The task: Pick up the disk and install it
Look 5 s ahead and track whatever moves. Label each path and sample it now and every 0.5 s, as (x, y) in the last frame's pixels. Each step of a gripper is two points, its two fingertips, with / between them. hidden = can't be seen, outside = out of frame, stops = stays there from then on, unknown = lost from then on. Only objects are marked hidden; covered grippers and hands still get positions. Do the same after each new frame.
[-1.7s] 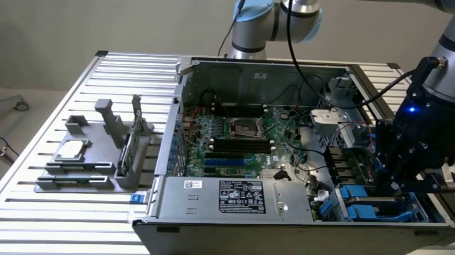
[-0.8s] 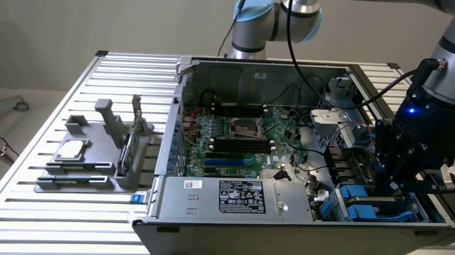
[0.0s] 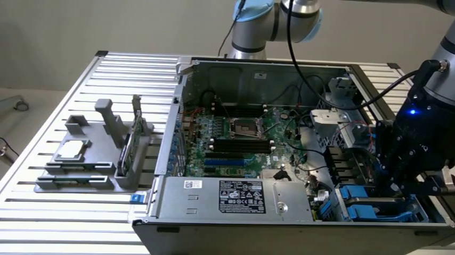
gripper: (382, 194)/(379, 189) (382, 194)/(379, 189) (382, 194)/(379, 189) (384, 197)/(377, 185) (385, 196)/(377, 183) (387, 193)/(379, 181) (389, 192)/(380, 180) (389, 190)/(383, 182) (387, 186)/(387, 186) (390, 186)/(390, 186) (393, 187)/(392, 186)

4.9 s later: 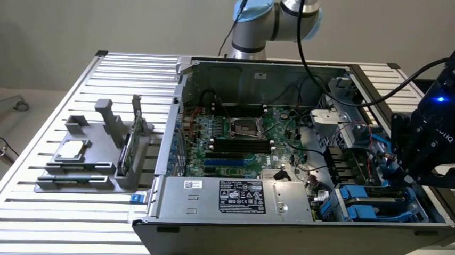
gripper: (393, 187)/(392, 186) (392, 187)/(392, 186) (391, 187)/(391, 187) (390, 187)/(390, 187) (389, 188)/(389, 187) (388, 188)/(388, 188) (387, 189)/(387, 188) (386, 188)/(386, 188) (386, 188)/(386, 188) stops

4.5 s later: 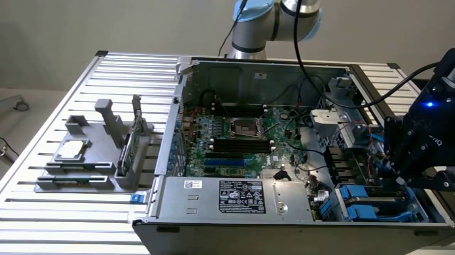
gripper: (385, 188)/(385, 187) (383, 187)/(383, 186) (382, 185)/(382, 185) (384, 184)/(384, 184) (389, 180)/(388, 180) (397, 173)/(396, 173) (399, 170)/(398, 169) (395, 172)/(392, 167) (389, 175)/(383, 165) (383, 176)/(378, 167) (381, 176)/(375, 167)

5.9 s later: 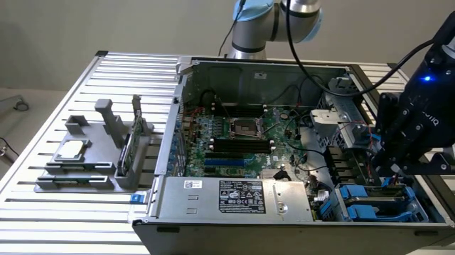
gripper: (380, 177)/(375, 168) (382, 177)/(376, 168) (382, 178)/(376, 168) (381, 178)/(377, 169) (379, 177)/(377, 173) (376, 180)/(374, 176) (374, 181)/(372, 178) (373, 183)/(371, 180) (374, 185)/(372, 182) stops

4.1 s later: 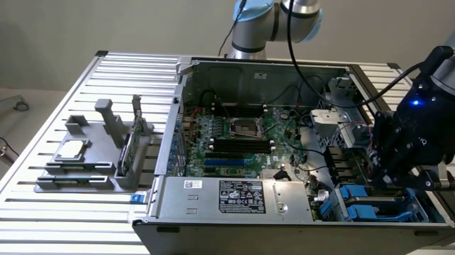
gripper: (374, 186)/(372, 182) (374, 187)/(372, 184) (375, 188)/(373, 185) (374, 189)/(372, 186) (373, 191)/(372, 187) (373, 192)/(371, 187) (378, 194)/(371, 179) (378, 192)/(370, 177) (372, 191)/(365, 176) (367, 191)/(360, 175) (364, 190)/(357, 174)

